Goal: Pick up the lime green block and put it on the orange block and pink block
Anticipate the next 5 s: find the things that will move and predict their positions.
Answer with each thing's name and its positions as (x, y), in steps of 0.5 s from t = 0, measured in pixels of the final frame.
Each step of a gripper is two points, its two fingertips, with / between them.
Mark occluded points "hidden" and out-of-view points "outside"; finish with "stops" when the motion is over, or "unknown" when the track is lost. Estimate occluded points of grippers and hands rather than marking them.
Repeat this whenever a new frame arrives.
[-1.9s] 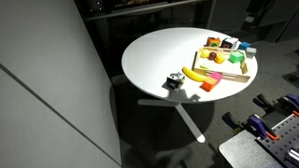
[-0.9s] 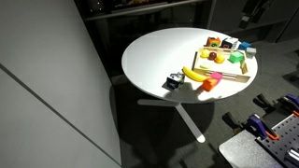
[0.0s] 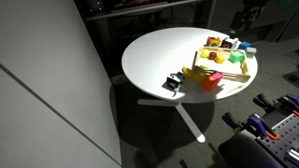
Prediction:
black robot gripper: (232, 37)/(245, 31) (228, 39)/(242, 34) (228, 39)/(241, 34) (226, 43)/(239, 39) (222, 51)/(235, 47) (216, 55)/(229, 51) (208, 56)/(221, 53) (203, 62)/(215, 58) (200, 65)/(212, 60) (200, 66)/(211, 62) (199, 65)/(208, 62)

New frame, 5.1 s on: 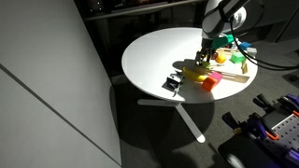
black robot gripper: (199, 65)/(207, 63) (200, 63)/(206, 60) (201, 60)/(204, 58) (200, 55)/(203, 53) (199, 56)/(208, 53) (205, 56)/(217, 52) (207, 59)/(219, 55) (205, 62)/(218, 59) (203, 64)/(215, 60) (201, 65)/(213, 60) (199, 66)/(212, 61)

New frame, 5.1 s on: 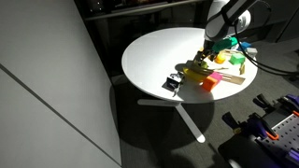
lime green block: (202, 65) (201, 65) (201, 65) (201, 64) (201, 62) (201, 59) (202, 57) (205, 60) (209, 66) (213, 71) (214, 73)
black robot gripper: (199, 66)/(212, 61) (198, 65)/(211, 61) (198, 65)/(210, 61) (199, 64)/(209, 60) (199, 63)/(207, 59) (199, 60)/(207, 55) (200, 58)/(207, 53) (203, 61)/(211, 55) (207, 66)/(215, 61) (211, 71)/(218, 66) (213, 74)/(220, 68)

